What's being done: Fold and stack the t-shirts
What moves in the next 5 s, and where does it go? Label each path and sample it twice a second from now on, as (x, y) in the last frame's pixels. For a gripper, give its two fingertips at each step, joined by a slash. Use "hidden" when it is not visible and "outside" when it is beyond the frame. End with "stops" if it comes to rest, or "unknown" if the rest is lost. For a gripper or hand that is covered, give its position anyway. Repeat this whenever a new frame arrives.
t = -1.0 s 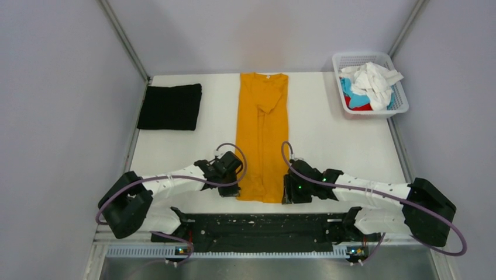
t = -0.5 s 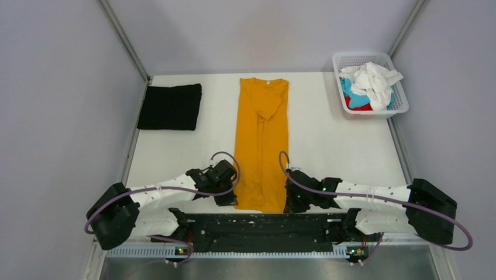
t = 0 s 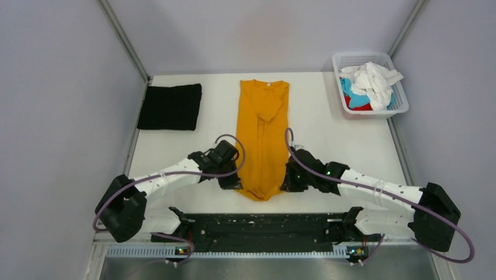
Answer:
orange t-shirt: (263, 139) (263, 126) (263, 122) (262, 121) (262, 121) (262, 121) (262, 121) (264, 131) (267, 146) (270, 140) (272, 134)
robot's left gripper: (242, 187)/(242, 187) (241, 142)/(241, 142) (239, 125)/(239, 125) (234, 125)/(242, 121) (223, 128)/(241, 120) (222, 164)/(236, 156) (234, 160)/(237, 158) (237, 162)/(237, 162) (236, 195)/(236, 195) (242, 144)/(242, 144) (245, 110)/(245, 110)
robot's right gripper: (282, 188)/(282, 188) (280, 141)/(280, 141) (286, 126)/(286, 126) (282, 122)/(284, 123) (275, 125)/(295, 128) (280, 153)/(296, 157) (283, 154)/(291, 156) (287, 162)/(287, 162) (288, 196)/(288, 196) (293, 160)/(293, 160) (303, 127)/(303, 127)

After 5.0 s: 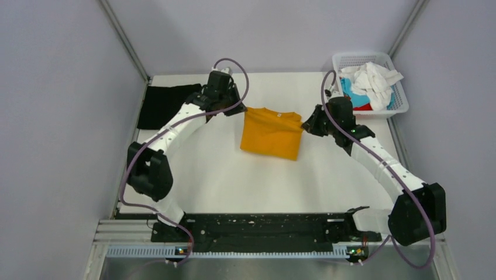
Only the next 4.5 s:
orange t-shirt: (272, 134) (272, 129) (271, 129) (272, 130) (270, 131) (242, 126) (214, 110) (192, 99) (180, 102) (177, 104)
robot's left gripper: (245, 109)/(245, 109) (249, 101)/(249, 101) (239, 109)/(256, 103) (243, 129)/(254, 126) (255, 130)/(255, 130) (226, 123)/(226, 123) (195, 93)/(195, 93) (175, 81)/(175, 81) (140, 89)/(161, 88) (154, 100)/(175, 93)
robot's right gripper: (303, 126)/(304, 126) (302, 116)/(303, 117) (297, 103)/(314, 108) (306, 123)/(325, 127) (312, 127)/(333, 131) (313, 130)/(334, 133) (318, 127)/(340, 131) (321, 126)/(343, 130) (322, 127)/(344, 131) (326, 128)/(349, 135)

